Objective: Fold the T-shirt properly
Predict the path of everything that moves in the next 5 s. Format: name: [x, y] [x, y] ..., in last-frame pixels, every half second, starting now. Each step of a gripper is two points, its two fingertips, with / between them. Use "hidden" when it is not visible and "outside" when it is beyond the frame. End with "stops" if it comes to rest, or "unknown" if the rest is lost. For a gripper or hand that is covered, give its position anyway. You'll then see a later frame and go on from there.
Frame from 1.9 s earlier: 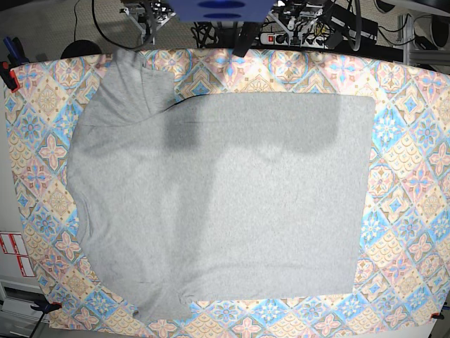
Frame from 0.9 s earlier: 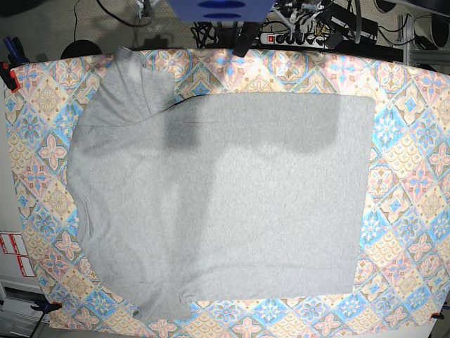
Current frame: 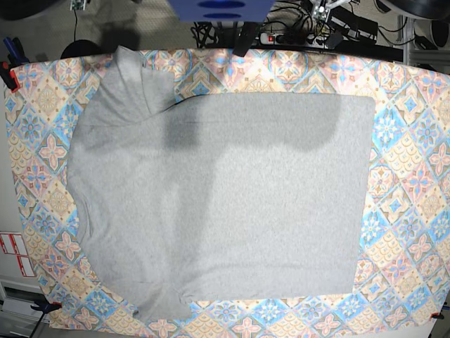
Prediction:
robot's left gripper: [313, 9]/[312, 8] [321, 47]/[320, 46] [353, 81]/[352, 82] [355, 84]/[349, 87] [358, 89]/[350, 95] [359, 94]/[348, 105] [352, 103]/[351, 105] [350, 100]/[349, 101] stops
robot's right gripper: outside [69, 38]/[66, 38] [99, 54]/[96, 54] [101, 52]/[99, 52] [101, 57]/[98, 58] [101, 57]/[99, 57] [102, 57]/[99, 57] [126, 59]/[114, 60] [126, 77]/[113, 77] [117, 66]/[96, 65] [127, 66]/[109, 65]

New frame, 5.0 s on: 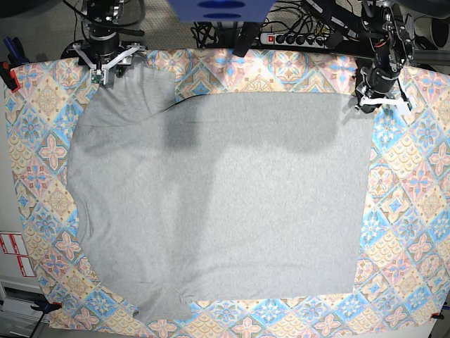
grey T-shirt: [213, 193] [213, 193] [214, 185] [214, 178] [214, 170] [216, 184] [218, 198] [219, 208] stops
robot's left gripper: [349, 100]/[348, 101] [349, 100]/[348, 101] [352, 80]/[351, 81] [355, 67]/[354, 68] [358, 89]/[357, 90] [365, 147]/[364, 148] [369, 173]/[368, 174] [366, 176]/[365, 177] [370, 157]/[357, 167] [359, 124]/[349, 134] [359, 131]/[352, 143]
robot's right gripper: [127, 66]/[109, 65] [125, 65]/[124, 65] [111, 52]/[110, 52] [107, 38]/[106, 38] [103, 76]/[103, 76] [98, 145]/[97, 144] [99, 194]/[99, 194] [134, 207]/[130, 206] [116, 192]/[102, 187] [102, 152]/[88, 147] [103, 154]/[89, 149]

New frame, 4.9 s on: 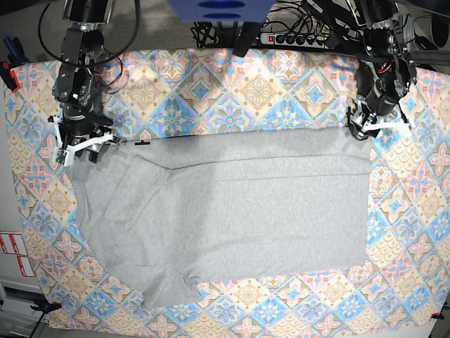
grey T-shirt: [219, 208] [219, 208] [218, 206] [214, 192] [209, 179] [205, 162] [204, 144] [204, 142] [198, 139] [189, 134] [184, 130]
robot's left gripper: [361, 127]/[353, 139] [352, 142]/[350, 145] [346, 137]/[346, 138] [346, 135]/[346, 136] [350, 129]/[350, 131] [355, 96]/[354, 97] [356, 78]/[355, 79] [358, 74]/[354, 78] [359, 71]/[351, 81] [380, 68]/[370, 79] [381, 82]/[371, 94]
robot's right gripper: [102, 154]/[88, 149] [102, 153]/[88, 148] [98, 143]/[77, 129] [102, 157]/[87, 139] [100, 154]/[99, 152] [76, 96]/[76, 95] [79, 76]/[79, 76] [80, 74]/[79, 72] [82, 74]/[76, 65] [56, 59]/[50, 48] [58, 69]/[49, 51]

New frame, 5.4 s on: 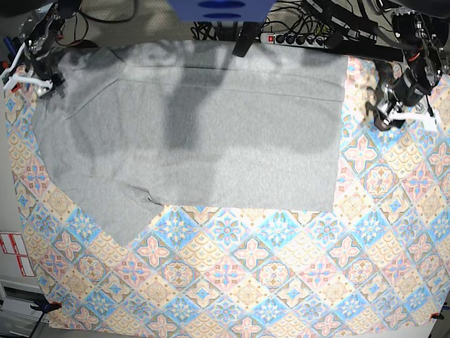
grey T-shirt: [184, 130] [184, 130] [184, 130] [184, 130] [184, 130] [184, 130] [187, 129] [196, 129] [210, 131] stops
robot's left gripper: [384, 117]/[375, 128] [369, 179]/[357, 189] [347, 192]/[335, 204] [328, 194]/[314, 202] [341, 194]/[328, 203] [329, 188]/[315, 197] [301, 188]/[300, 188] [350, 188]/[349, 188] [364, 195]/[363, 195] [363, 195]/[362, 196] [360, 195]/[358, 196]
robot's right gripper: [51, 89]/[41, 69] [48, 127]/[33, 109] [87, 170]/[67, 157] [92, 172]/[71, 161] [92, 173]/[71, 161] [90, 180]/[69, 168] [80, 181]/[59, 170] [80, 187]/[58, 176] [89, 200]/[65, 198] [93, 184]/[72, 195] [100, 181]/[80, 194]

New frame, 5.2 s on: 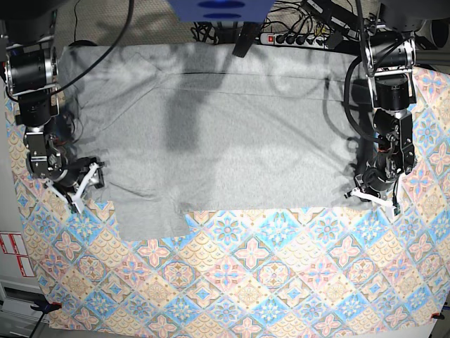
grey T-shirt: [210, 131] [212, 135] [214, 139] [210, 128] [205, 116] [202, 108] [202, 104] stops
robot's left gripper: [360, 195]/[358, 195] [360, 194]/[358, 195] [361, 206]/[360, 207] [367, 190]/[365, 190] [352, 136]/[350, 136] [369, 116]/[368, 116] [358, 107]/[356, 107] [361, 108]/[352, 106] [360, 110]/[351, 109] [365, 118]/[344, 118] [365, 122]/[344, 121]
robot's right gripper: [102, 178]/[85, 183] [101, 176]/[97, 177] [94, 199]/[93, 200] [86, 179]/[85, 180] [74, 149]/[73, 149] [75, 130]/[74, 130] [73, 118]/[72, 118] [62, 112]/[45, 112] [95, 159]/[78, 163] [110, 163]/[92, 168] [114, 160]/[97, 165]

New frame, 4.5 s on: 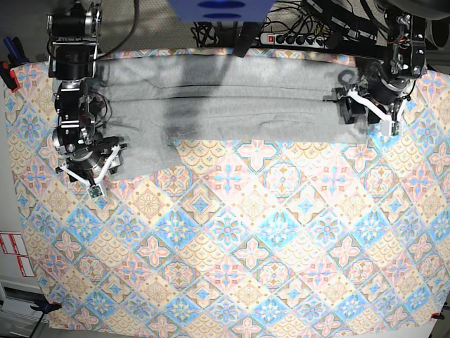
robot's left gripper: [365, 118]/[344, 118] [365, 122]/[344, 121] [365, 124]/[344, 123] [365, 125]/[344, 125] [361, 127]/[341, 127] [362, 127]/[341, 127] [362, 123]/[342, 123] stops
robot's right gripper: [110, 163]/[92, 168] [114, 160]/[97, 165] [124, 157]/[113, 160] [135, 147]/[134, 148] [124, 121]/[124, 122] [109, 98]/[108, 98] [114, 108]/[105, 112] [142, 114]/[127, 121] [143, 115]/[129, 121] [137, 115]/[134, 116] [138, 112]/[137, 112]

